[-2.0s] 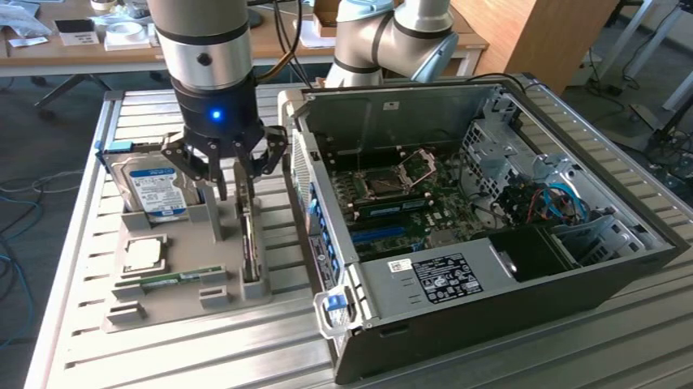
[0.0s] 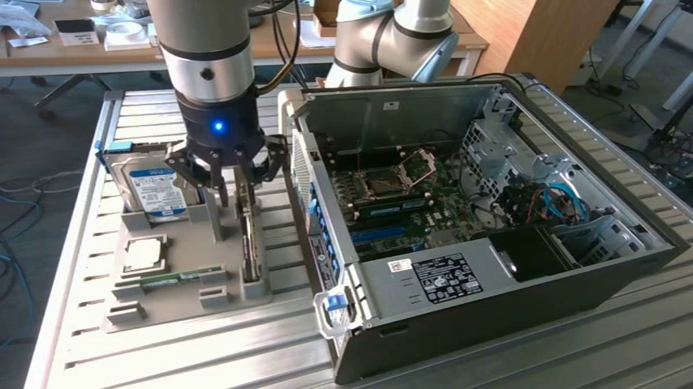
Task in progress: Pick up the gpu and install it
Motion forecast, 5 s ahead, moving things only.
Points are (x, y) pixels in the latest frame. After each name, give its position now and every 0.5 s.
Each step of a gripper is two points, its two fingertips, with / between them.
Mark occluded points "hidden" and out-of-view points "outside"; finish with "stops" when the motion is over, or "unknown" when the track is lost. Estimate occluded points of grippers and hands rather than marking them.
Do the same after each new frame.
gripper: (253, 202)/(228, 205) (253, 203)/(229, 205) (253, 204)/(229, 206) (253, 204)/(229, 207) (254, 207)/(229, 210) (254, 208)/(230, 211) (254, 208)/(230, 211) (255, 209)/(231, 211) (255, 211)/(231, 213) (256, 215)/(232, 218) (257, 218)/(232, 221)

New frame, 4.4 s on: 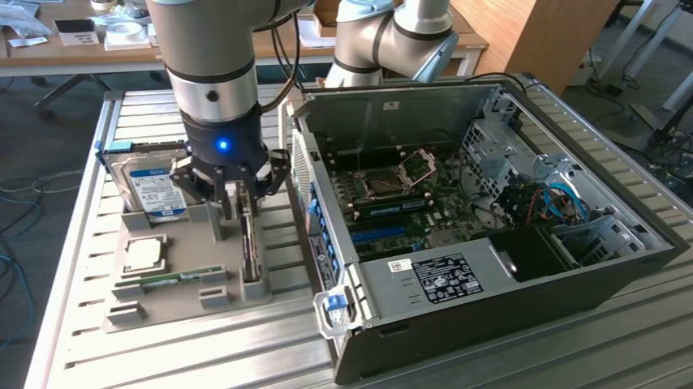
gripper: (256, 214)/(232, 217) (257, 217)/(232, 220) (257, 219)/(233, 222) (257, 219)/(233, 222) (257, 219)/(233, 222) (258, 221)/(233, 224) (258, 224)/(234, 227) (259, 225)/(235, 228) (259, 228)/(236, 231) (260, 232)/(236, 235) (260, 235)/(237, 238)

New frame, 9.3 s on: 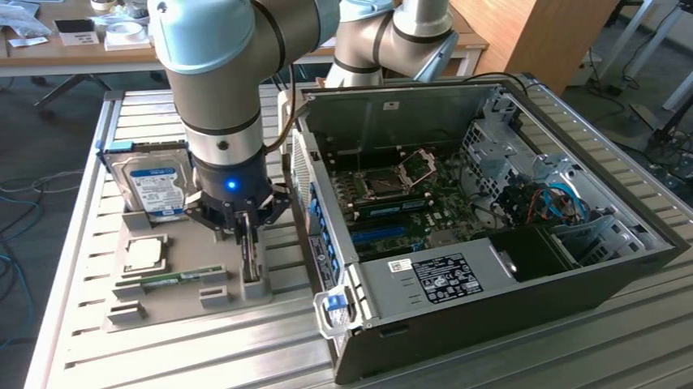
graphics card: (249, 239) (249, 239) (249, 239) (249, 239) (249, 239) (249, 239) (249, 237) (249, 235) (247, 230) (246, 226) (245, 220)
gripper: (256, 240)/(243, 242) (256, 240)/(243, 242) (255, 240)/(243, 242) (255, 240)/(243, 242) (255, 240)/(243, 242) (255, 240)/(243, 242) (255, 238)/(243, 240) (254, 234)/(242, 236) (253, 229)/(241, 231) (253, 223)/(240, 226) (252, 217)/(239, 219)

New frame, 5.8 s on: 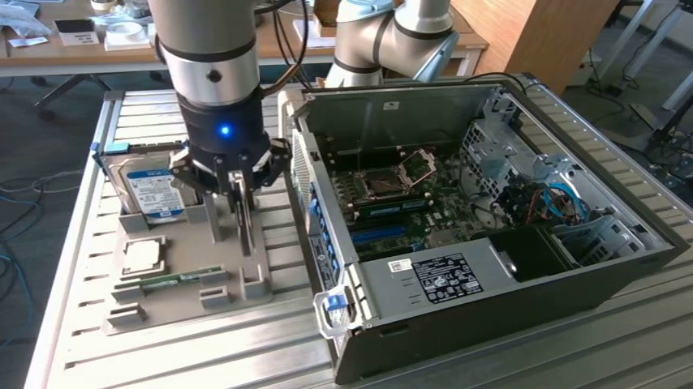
graphics card: (243, 211) (242, 207) (241, 204) (241, 201) (240, 198) (240, 194) (239, 191) (239, 188) (238, 184) stops
gripper: (250, 208)/(237, 210) (250, 204)/(236, 206) (249, 202)/(236, 204) (249, 198)/(235, 200) (248, 195)/(234, 197) (248, 192)/(234, 194) (248, 189)/(233, 191) (247, 186)/(233, 188) (247, 183)/(232, 185) stops

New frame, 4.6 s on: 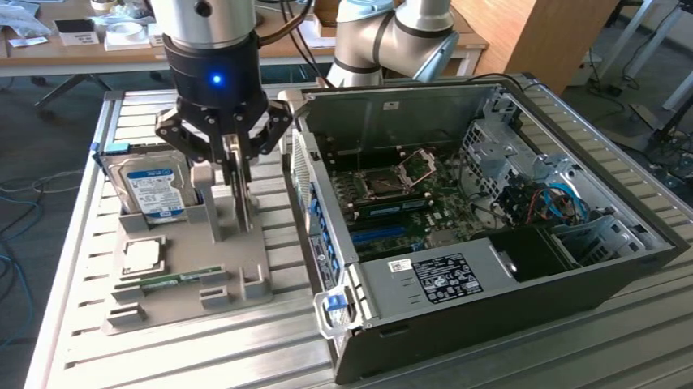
graphics card: (238, 182) (238, 179) (237, 176) (237, 174) (236, 172) (236, 170) (236, 166) (235, 163) (235, 160) (235, 156) (234, 152)
gripper: (246, 180)/(232, 182) (246, 178)/(231, 180) (246, 176)/(231, 178) (245, 174)/(231, 176) (245, 172)/(230, 174) (245, 169)/(230, 171) (244, 166)/(229, 168) (244, 163)/(229, 165) (244, 160)/(229, 162) (244, 157)/(228, 159) (243, 152)/(227, 154)

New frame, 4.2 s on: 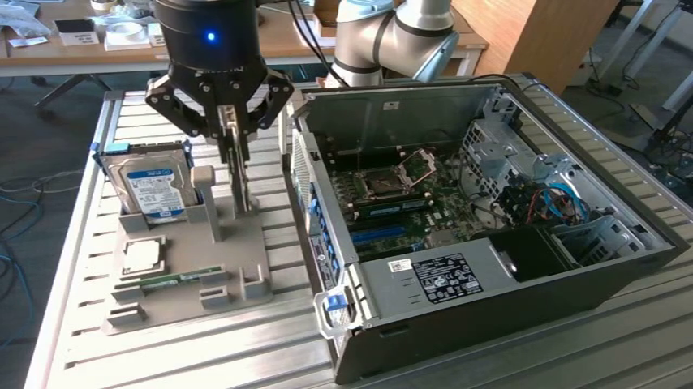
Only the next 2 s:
graphics card: (235, 159) (234, 155) (234, 150) (233, 146) (233, 143)
gripper: (244, 159)/(228, 161) (243, 155)/(228, 157) (243, 150)/(227, 152) (242, 145)/(226, 146) (242, 140)/(225, 142)

